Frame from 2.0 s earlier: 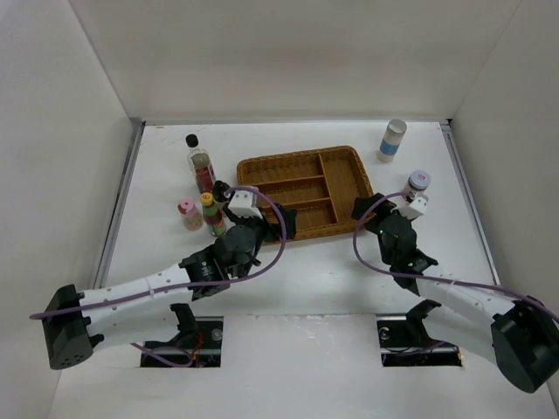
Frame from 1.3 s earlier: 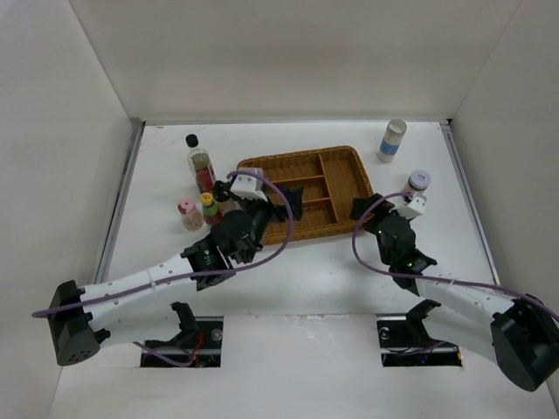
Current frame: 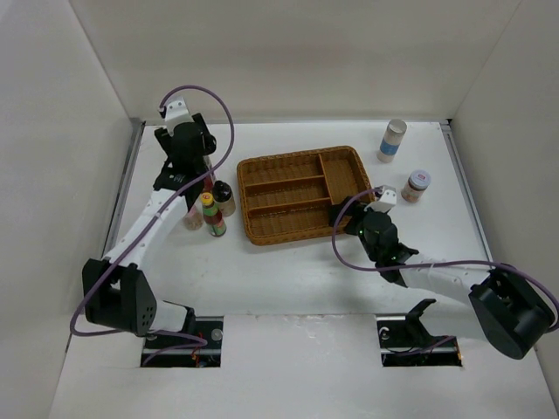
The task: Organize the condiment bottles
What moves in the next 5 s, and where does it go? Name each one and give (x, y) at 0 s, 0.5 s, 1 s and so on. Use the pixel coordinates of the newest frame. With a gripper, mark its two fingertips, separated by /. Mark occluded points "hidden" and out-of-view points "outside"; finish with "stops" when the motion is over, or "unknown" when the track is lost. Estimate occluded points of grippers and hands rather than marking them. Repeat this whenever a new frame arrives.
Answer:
tall clear bottle with black cap: (201, 166) (201, 166) (201, 166) (206, 149) (252, 149) (261, 151) (264, 155) stops
robot's left gripper: (178, 142)/(200, 134) (187, 144)/(203, 139) (187, 144)/(197, 141) (189, 116)/(200, 113) (243, 111)/(254, 110) (252, 116)/(263, 116) (257, 127)/(267, 127) (255, 135)/(280, 135) (220, 146)/(250, 143) (195, 199)/(222, 194) (199, 198)/(213, 195)
robot's right gripper: (330, 206)/(354, 211) (325, 208)/(350, 212) (323, 209)/(348, 212) (323, 209)/(347, 212) (323, 209)/(347, 212) (322, 209)/(347, 212) (322, 210)/(346, 212) (322, 208)/(347, 210) (336, 203)/(338, 204) (329, 201)/(348, 202) (324, 205)/(345, 205)

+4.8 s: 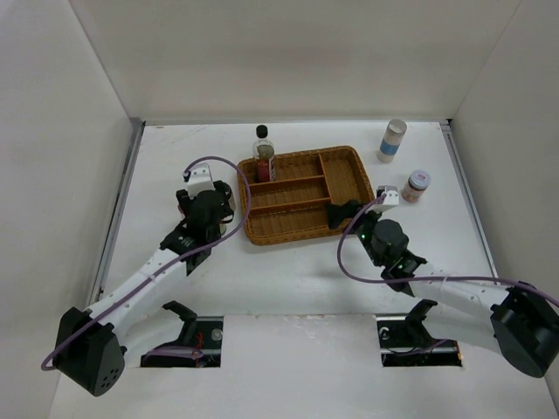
sauce bottle with yellow cap: (213, 215) (211, 215) (242, 191) (261, 179) (266, 183) stops
robot's left gripper: (197, 201)/(217, 196) (197, 199)/(209, 197) (222, 161)/(235, 159) (254, 151)/(265, 151) (260, 166)/(271, 167) (254, 165)/(275, 165) (215, 169)/(243, 165) (208, 189)/(233, 185) (211, 191)/(230, 188) (205, 179)/(226, 174) (246, 200)/(268, 204)
robot's right gripper: (325, 203)/(346, 204) (323, 207)/(343, 207) (325, 205)/(345, 205) (326, 203)/(346, 204) (325, 204)/(346, 205) (325, 205)/(346, 206) (326, 205)/(347, 206) (327, 205)/(346, 206) (326, 205)/(347, 206) (327, 204)/(347, 205) (344, 199)/(363, 204)

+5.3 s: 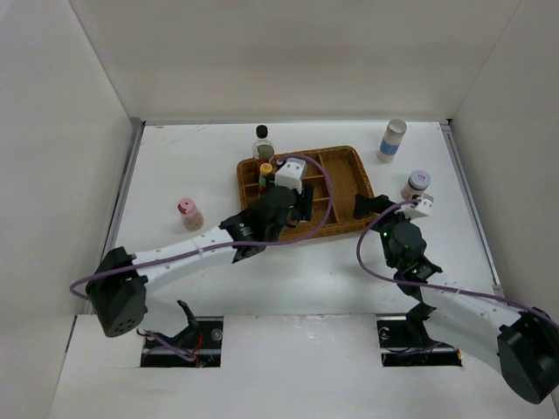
spice jar with black cap: (293, 209) hidden hidden (317, 210) stops
spice jar with pink cap: (190, 214) (190, 214) (190, 214) (190, 214) hidden hidden hidden hidden (265, 217) stops
robot's left gripper: (291, 191)/(311, 197) (312, 194)/(330, 201) (305, 198)/(331, 207) (221, 187)/(255, 182) (177, 205)/(204, 193) (178, 207)/(197, 198) (190, 197)/(205, 190) (253, 197)/(269, 197) (258, 207)/(273, 207) (245, 210)/(277, 211) (213, 206)/(242, 200)
robot's right gripper: (358, 194)/(381, 203) (371, 194)/(392, 205) (371, 193)/(392, 205) (369, 193)/(390, 204) (360, 199)/(382, 207) (355, 202)/(378, 209) (356, 201)/(378, 208) (357, 200)/(379, 208) (359, 199)/(381, 207) (355, 196)/(380, 203) (392, 126)/(411, 135)

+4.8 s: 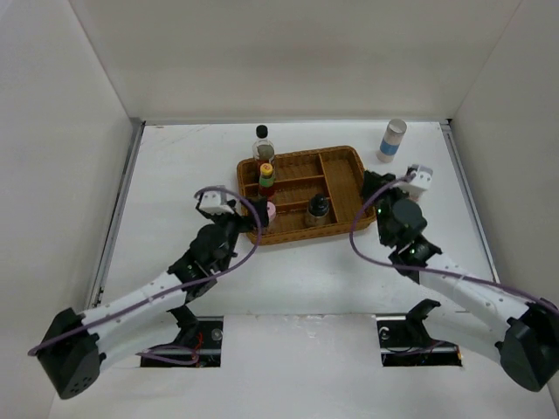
white shaker with blue label: (391, 141) (391, 141) (391, 141) (392, 143) (322, 128) (291, 187) (291, 206) stops
robot's left gripper: (233, 200)/(265, 197) (213, 212)/(242, 206) (211, 214)/(240, 206) (212, 215)/(241, 206) (203, 216)/(230, 205) stops
robot's right gripper: (368, 170)/(372, 171) (395, 121)/(422, 132) (383, 131)/(409, 138) (389, 131)/(407, 136) (325, 117)/(347, 115) (284, 180)/(304, 172) (283, 201)/(301, 193) (278, 206)/(301, 196) (349, 144)/(380, 148) (411, 168)/(437, 181) (411, 176)/(428, 186)

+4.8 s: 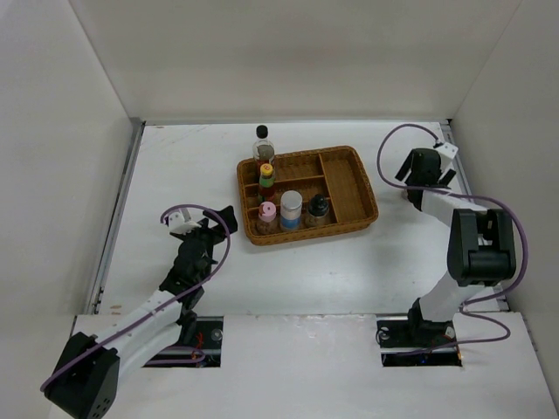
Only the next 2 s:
short jar with pale lid: (416, 186) hidden hidden hidden (347, 205)
robot's right gripper: (409, 174)/(432, 186) (397, 173)/(416, 181) (345, 184)/(366, 186) (333, 196)/(360, 197) (379, 164)/(404, 179)

